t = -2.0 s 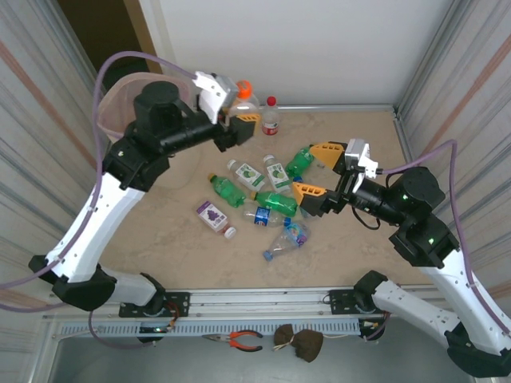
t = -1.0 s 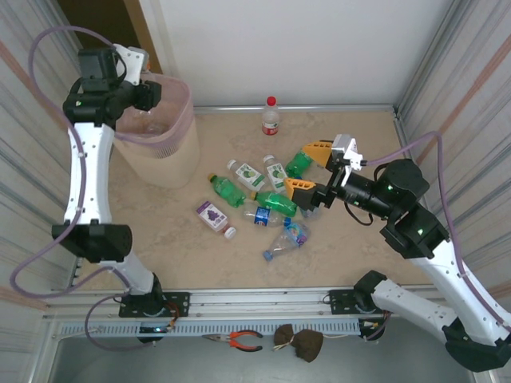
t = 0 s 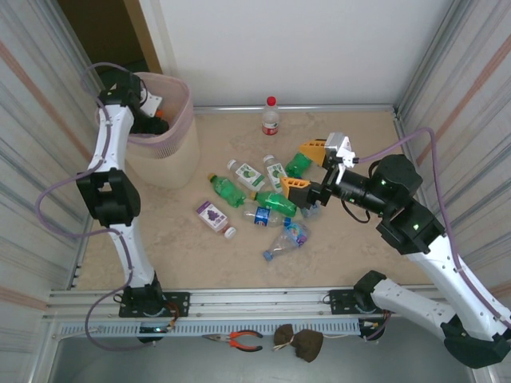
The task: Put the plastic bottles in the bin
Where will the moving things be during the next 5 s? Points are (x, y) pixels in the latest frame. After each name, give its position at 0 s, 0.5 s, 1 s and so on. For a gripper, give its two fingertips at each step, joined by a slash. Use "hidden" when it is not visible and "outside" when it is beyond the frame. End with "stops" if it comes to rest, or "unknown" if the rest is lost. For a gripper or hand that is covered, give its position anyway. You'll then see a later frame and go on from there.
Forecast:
clear bottle with blue cap and pale label: (306, 199) (306, 199) (306, 199) (306, 199) (306, 199) (306, 199) (306, 199) (305, 199) (306, 196) (309, 190) (311, 167)
robot's left gripper: (150, 133)/(164, 136) (150, 133)/(171, 136) (150, 124)/(172, 126) (150, 110)/(172, 111) (159, 111)/(178, 111) (190, 120)/(207, 123) (206, 130)/(223, 134) stops
robot's right gripper: (283, 178)/(300, 149) (288, 179)/(305, 150) (289, 175)/(309, 151) (291, 171)/(315, 157) (303, 175)/(326, 171) (303, 197)/(326, 195) (303, 207)/(324, 204) (303, 212)/(322, 209) (304, 212)/(320, 209) (306, 208)/(321, 205) (307, 186)/(322, 184)

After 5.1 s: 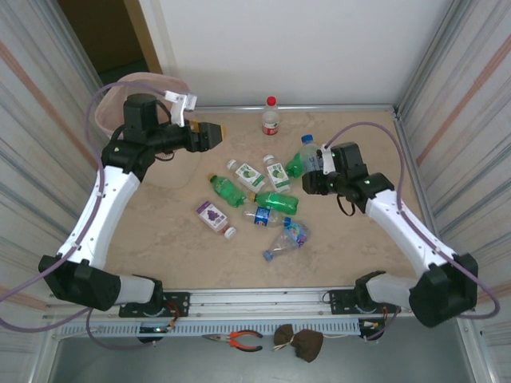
clear bottle with blue cap and pale label: (311, 161) (307, 148) (301, 145) (295, 156) (295, 159) (296, 159) (294, 156) (262, 129) (215, 110) (170, 105) (150, 108)
robot's left gripper: (210, 128)/(226, 132) (243, 128)/(252, 141) (283, 132)/(283, 162) (310, 147)/(303, 182) (312, 153)/(306, 181) (312, 155)/(307, 178) (310, 153)/(307, 176) (273, 122)/(279, 141) (187, 93)/(201, 104) (151, 95)/(167, 103) (148, 106)/(163, 111)
robot's right gripper: (306, 181)/(320, 178) (299, 164)/(310, 158) (290, 172)/(297, 156) (285, 183)/(291, 163) (286, 186)/(291, 165) (287, 186)/(293, 163) (297, 194)/(307, 163) (305, 196)/(319, 168) (299, 193)/(313, 166) (294, 190)/(308, 163) (294, 190)/(308, 163)

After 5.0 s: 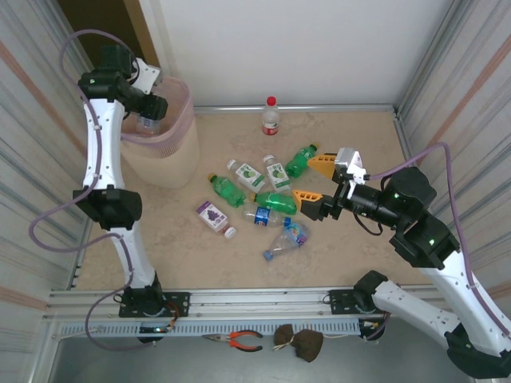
clear bottle with blue cap and pale label: (150, 108) (158, 118) (163, 126) (164, 128) (162, 131) (160, 134) hidden hidden hidden hidden hidden
robot's left gripper: (148, 105)/(163, 110) (167, 130)/(179, 132) (173, 142)/(185, 142) (171, 141)/(188, 141) (163, 126)/(183, 127) (156, 107)/(177, 109) (165, 100)/(183, 102) (182, 120)/(199, 124) (182, 130)/(199, 133) stops
robot's right gripper: (294, 190)/(308, 163) (294, 190)/(308, 163) (296, 190)/(310, 163) (298, 190)/(313, 163) (299, 190)/(313, 163) (299, 189)/(314, 164) (293, 201)/(307, 174) (286, 234)/(287, 206) (274, 262)/(265, 239) (272, 266)/(261, 248) (270, 264)/(263, 251)

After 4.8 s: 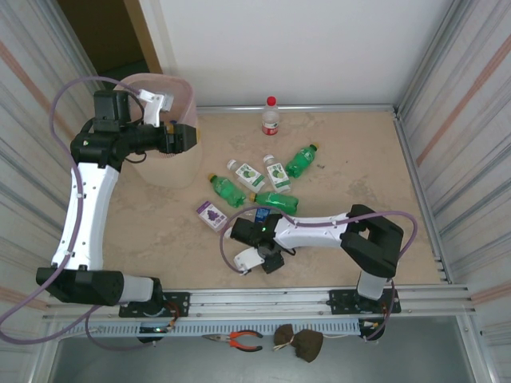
clear bottle with colorful label: hidden hidden (285, 241) (289, 220) (291, 197) (297, 172) (301, 156) stops
robot's left gripper: (182, 131)/(199, 135) (182, 131)/(199, 135) (182, 130)/(199, 134) (188, 125)/(203, 129) (218, 122)/(231, 134) (263, 132)/(275, 150) (297, 139)/(309, 158) (310, 137)/(321, 151) (309, 142)/(319, 154) (302, 144)/(314, 159) (291, 157)/(303, 173)
robot's right gripper: (270, 264)/(262, 249) (270, 261)/(263, 251) (269, 255)/(264, 247) (264, 223)/(264, 213) (274, 178)/(278, 170) (301, 133)/(310, 133) (318, 121)/(325, 126) stops

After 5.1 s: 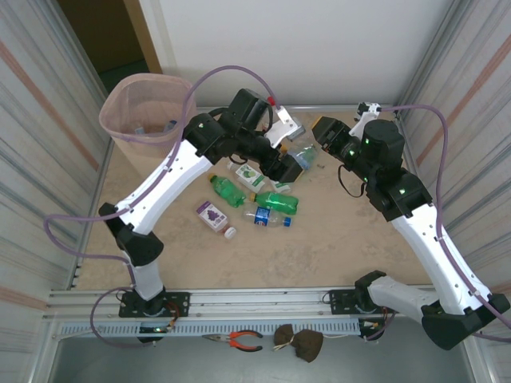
clear bottle with colorful label: (299, 153) (299, 153) (299, 151) (280, 137) (199, 105) (160, 100) (148, 114) (150, 125) (151, 129) (152, 129) hidden
robot's left gripper: (290, 158)/(302, 174) (292, 160)/(300, 172) (291, 159)/(298, 170) (277, 146)/(285, 156) (195, 108)/(207, 113) (146, 108)/(161, 111) (140, 127)/(155, 130) (142, 137)/(160, 140) (139, 119)/(161, 122) (149, 106)/(170, 108) (177, 125)/(197, 125)
robot's right gripper: (318, 121)/(324, 126) (318, 120)/(324, 125) (317, 119)/(326, 126) (332, 116)/(350, 129) (337, 117)/(355, 130) (335, 117)/(353, 130) (333, 117)/(351, 131) (333, 118)/(351, 131) (334, 118)/(352, 131) (335, 121)/(352, 134) (335, 123)/(353, 136)

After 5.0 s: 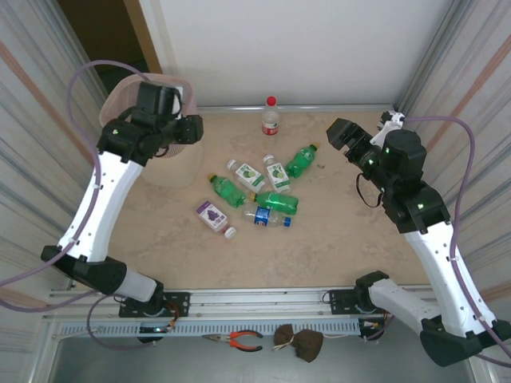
bottle with purple grape label: (216, 219) (216, 219) (216, 219) (216, 219) (216, 220) (215, 219) (216, 203) (218, 171) (193, 124) (164, 92) (143, 95)
robot's left gripper: (178, 125)/(197, 125) (188, 174)/(211, 167) (195, 211)/(215, 198) (203, 224)/(223, 210) (207, 227)/(224, 214) (208, 226)/(223, 214) (207, 207)/(224, 197) (217, 174)/(235, 173) (197, 119)/(216, 124) (136, 82)/(159, 90) (129, 82)/(150, 93)
robot's right gripper: (335, 123)/(353, 136) (336, 123)/(354, 137) (337, 126)/(355, 139) (340, 126)/(358, 139) (342, 126)/(359, 140) (342, 128)/(359, 142) (343, 128)/(360, 142) (344, 128)/(361, 142) (345, 129)/(362, 143) (346, 125)/(363, 139) (343, 125)/(360, 139)

